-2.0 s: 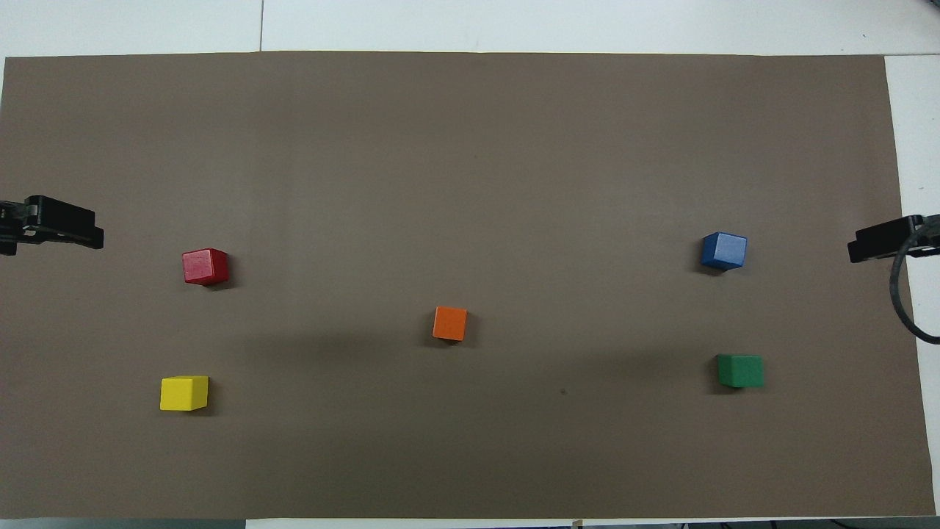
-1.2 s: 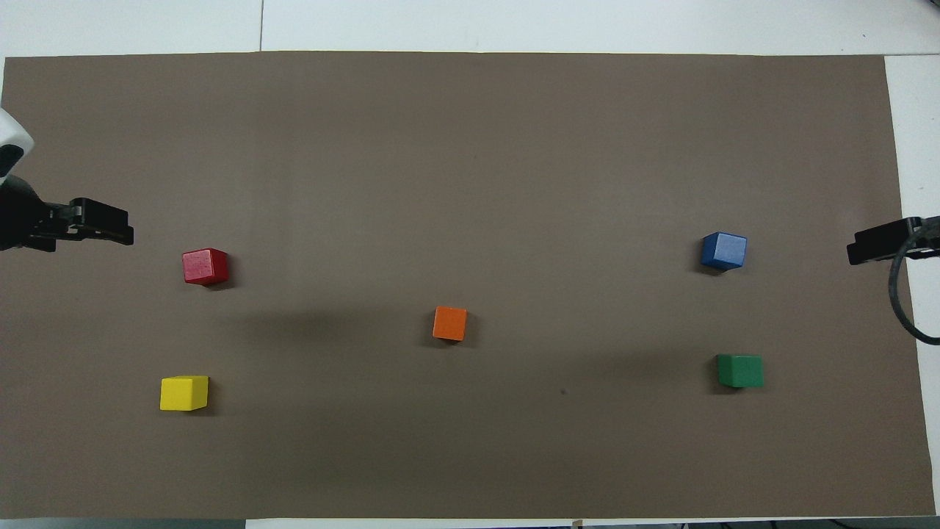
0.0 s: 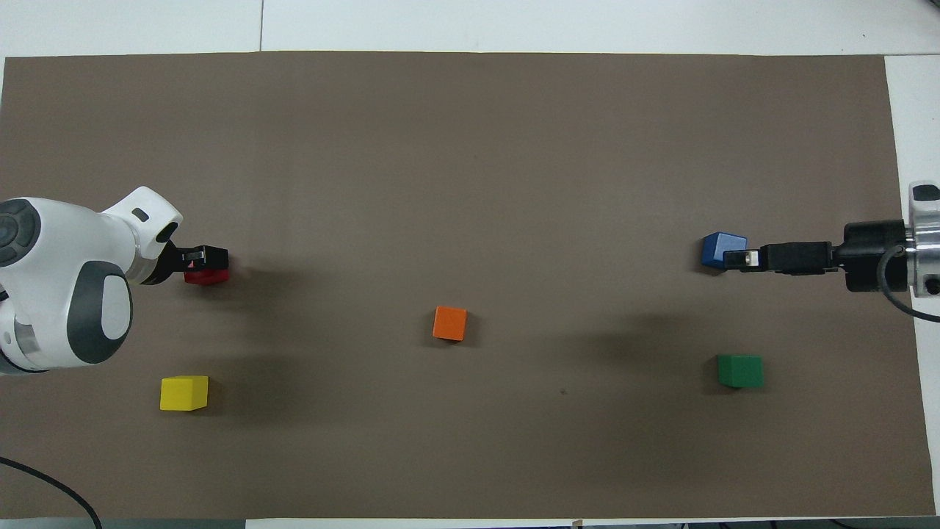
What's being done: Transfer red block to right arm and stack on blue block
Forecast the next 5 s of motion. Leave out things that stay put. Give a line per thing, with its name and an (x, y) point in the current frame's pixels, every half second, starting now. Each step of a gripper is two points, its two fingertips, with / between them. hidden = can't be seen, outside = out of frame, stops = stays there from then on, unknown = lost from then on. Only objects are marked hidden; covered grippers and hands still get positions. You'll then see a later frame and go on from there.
red block: (206, 266) (206, 266) (213, 255) (304, 282) (400, 297) (457, 321) (471, 344) (470, 346) (469, 349) (471, 353) (472, 355)
robot's left gripper: (222, 262)/(170, 268) (219, 263)/(190, 269) (233, 242)/(203, 261) (334, 268)/(313, 306) (404, 272)/(401, 318) (457, 297)/(463, 341) (473, 321)/(479, 364) (470, 324)/(476, 367) (468, 326)/(474, 368) (477, 331)/(483, 388) (462, 335)/(469, 415)
robot's right gripper: (722, 260)/(712, 258) (625, 264)/(633, 261) (531, 292)/(557, 283) (502, 316)/(551, 301) (485, 342)/(539, 325) (470, 348)/(520, 330) (446, 355)/(497, 337) (441, 360)/(488, 342) (443, 360)/(475, 348) (441, 357)/(469, 346) (435, 360)/(463, 349)

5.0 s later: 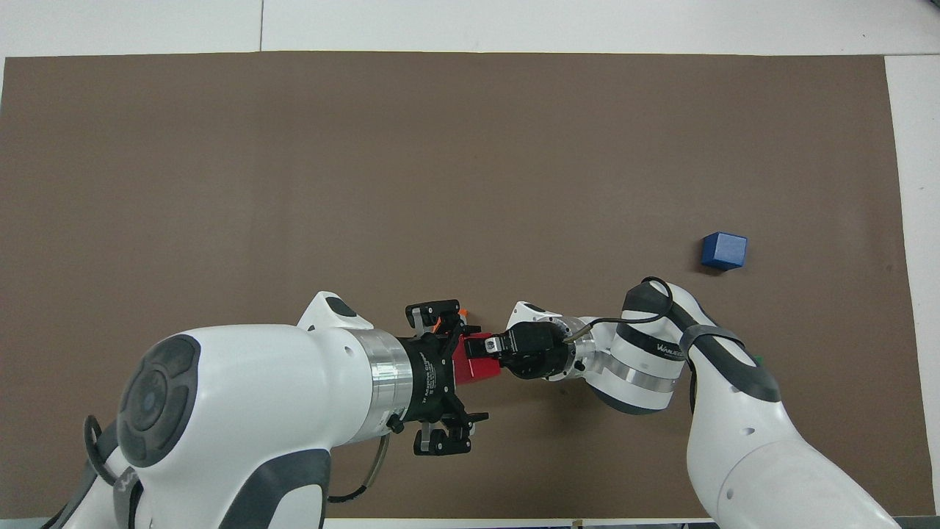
red block: (473, 357) (472, 329) (486, 302) (502, 280) (519, 257) (547, 245) (587, 242) (666, 243) (721, 245) (733, 244) (734, 244)
robot's left gripper: (466, 334)/(472, 414) (339, 318)/(330, 398) (200, 286)/(165, 351) (131, 287)/(60, 325) (104, 236)/(25, 262) (117, 222)/(39, 247) (136, 221)/(60, 239) (134, 219)/(57, 237) (130, 234)/(51, 251) stops
robot's right gripper: (435, 361)/(463, 350) (440, 327)/(466, 315) (456, 301)/(482, 286) (485, 264)/(501, 246) (497, 254)/(504, 234) (530, 248)/(524, 228) (580, 245)/(558, 231) (677, 240)/(641, 234) (733, 239)/(695, 236) (740, 247)/(706, 242) (745, 243)/(713, 236)

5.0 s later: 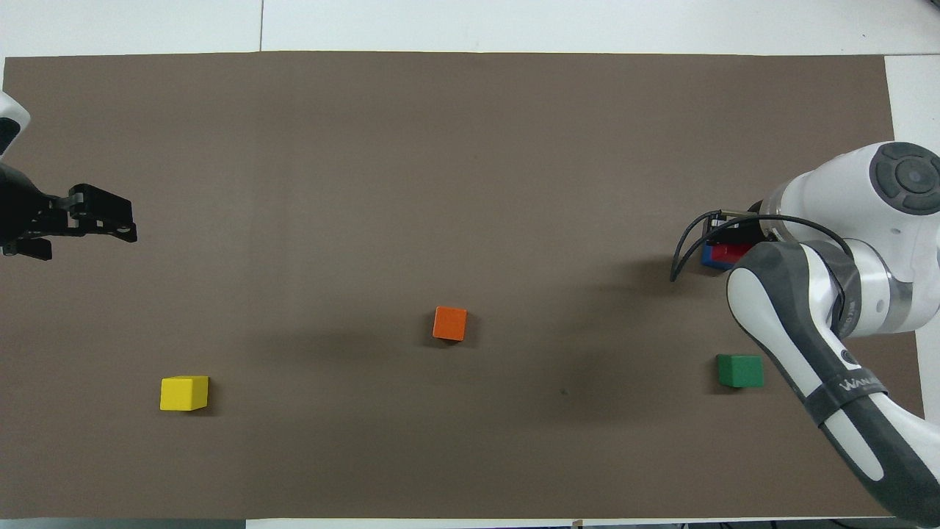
robot's left gripper: (127, 232)/(47, 249) (133, 232)/(52, 248) (141, 231)/(63, 249) (156, 237)/(79, 253) (164, 238)/(86, 253) (163, 238)/(85, 253) (160, 239)/(83, 254) (148, 238)/(69, 255) stops
robot's right gripper: (745, 243)/(713, 236) (741, 239)/(710, 231) (749, 239)/(718, 230) (748, 243)/(717, 234) (749, 243)/(718, 234) (763, 248)/(710, 231) (778, 230)/(722, 217) (846, 198)/(776, 193) (895, 232)/(815, 230) outside/(864, 254) outside/(877, 239)

